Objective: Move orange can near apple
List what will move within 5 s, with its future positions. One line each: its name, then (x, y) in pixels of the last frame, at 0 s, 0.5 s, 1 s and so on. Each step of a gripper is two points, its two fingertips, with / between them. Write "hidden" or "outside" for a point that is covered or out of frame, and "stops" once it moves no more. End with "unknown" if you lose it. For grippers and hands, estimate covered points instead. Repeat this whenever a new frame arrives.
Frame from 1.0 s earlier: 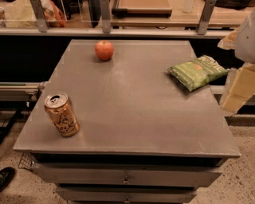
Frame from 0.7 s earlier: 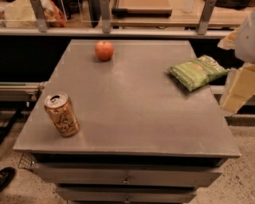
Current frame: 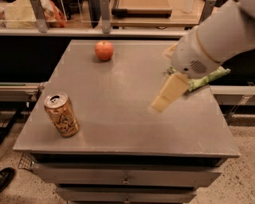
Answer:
robot gripper: (151, 110)/(164, 54) (133, 106)/(150, 55) (117, 110)/(135, 62) (103, 120)/(121, 71) (88, 129)/(106, 80) (78, 127)/(98, 78) (69, 129)/(90, 80) (62, 132)/(83, 84) (56, 135)/(78, 85) (49, 125)/(65, 89) (47, 117)/(64, 90)

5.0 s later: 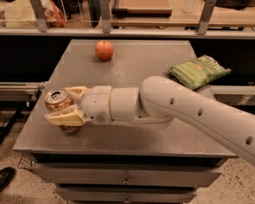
orange soda can: (63, 111) (80, 95) (108, 68) (113, 65) (117, 56) (120, 45) (126, 41) (124, 45) (119, 47) (116, 47) (117, 47)
robot gripper: (47, 117)/(64, 90) (64, 101)/(81, 76) (92, 73)/(110, 48) (98, 69)/(115, 45) (102, 58)/(119, 37) (106, 47)/(122, 29) (112, 40)/(127, 26) (112, 45)/(126, 32) (107, 46)/(121, 35) (104, 46)/(119, 34) (105, 46)/(119, 35)

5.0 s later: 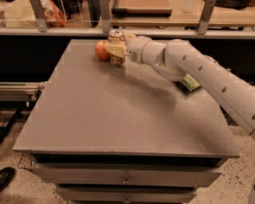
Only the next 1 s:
robot gripper: (105, 46)/(119, 35) (104, 49)/(124, 35) (103, 57)/(136, 34)

